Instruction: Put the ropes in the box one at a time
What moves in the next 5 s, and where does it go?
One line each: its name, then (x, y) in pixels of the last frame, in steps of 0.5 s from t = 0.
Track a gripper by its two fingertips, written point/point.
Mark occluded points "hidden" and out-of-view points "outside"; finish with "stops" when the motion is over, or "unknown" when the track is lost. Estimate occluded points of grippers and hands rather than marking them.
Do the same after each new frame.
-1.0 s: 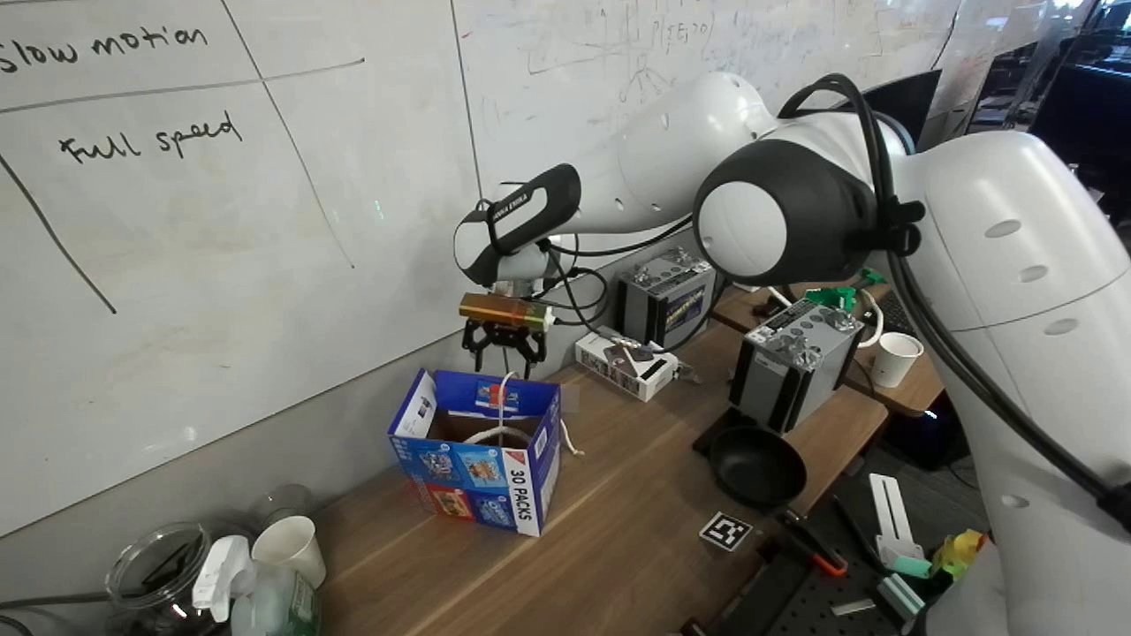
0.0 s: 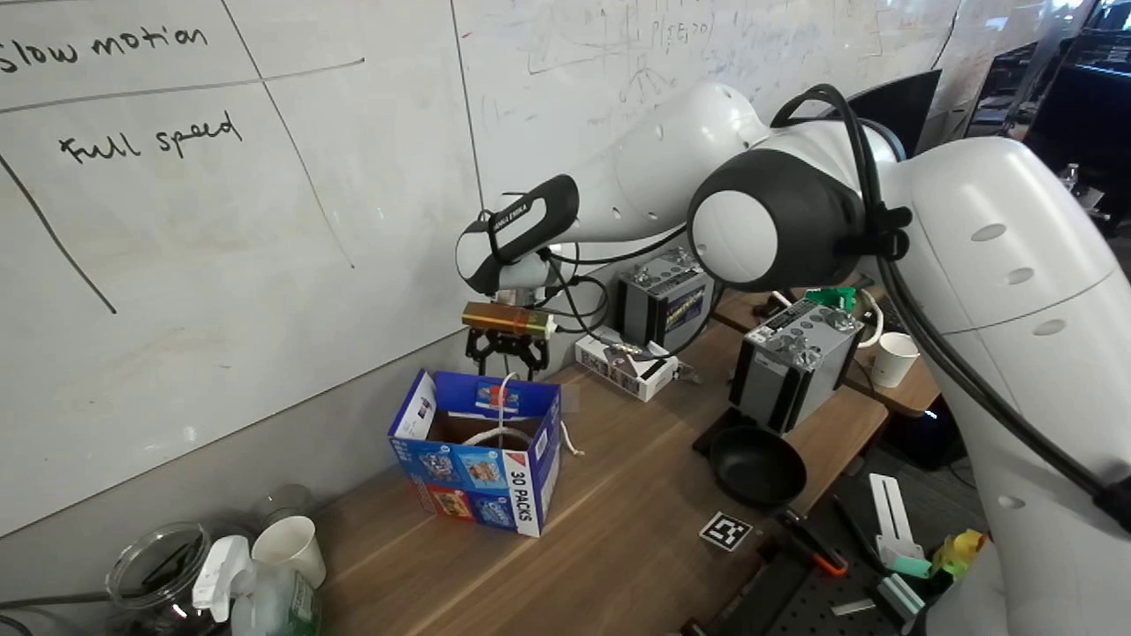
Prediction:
white rope: (507, 415) (507, 415) (506, 414) (501, 411) (491, 402) (480, 390) (471, 378) (462, 366) (462, 355) (461, 356) (462, 364)
gripper: (530, 384)/(486, 377) (529, 384)/(488, 378) (517, 385)/(501, 382) (508, 380)/(506, 380) (489, 358)/(486, 358) (466, 323)/(463, 323) (462, 293)/(459, 292) (461, 284)/(459, 284) (457, 267)/(454, 267) (450, 263)/(447, 262) (458, 275)/(455, 275)

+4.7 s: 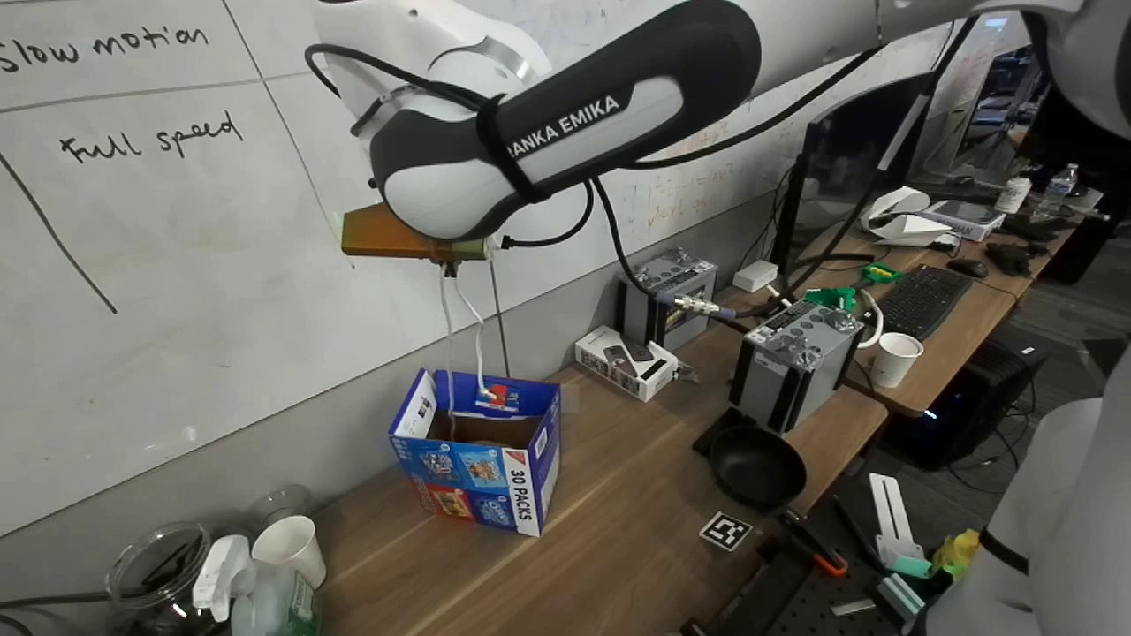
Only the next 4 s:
gripper: (452, 268)/(449, 268) (462, 282)/(459, 282) (475, 291)/(449, 292) (515, 294)/(456, 303) (602, 306)/(544, 333) (693, 298)/(639, 334) (796, 300)/(739, 329) (831, 318)/(773, 343) unknown

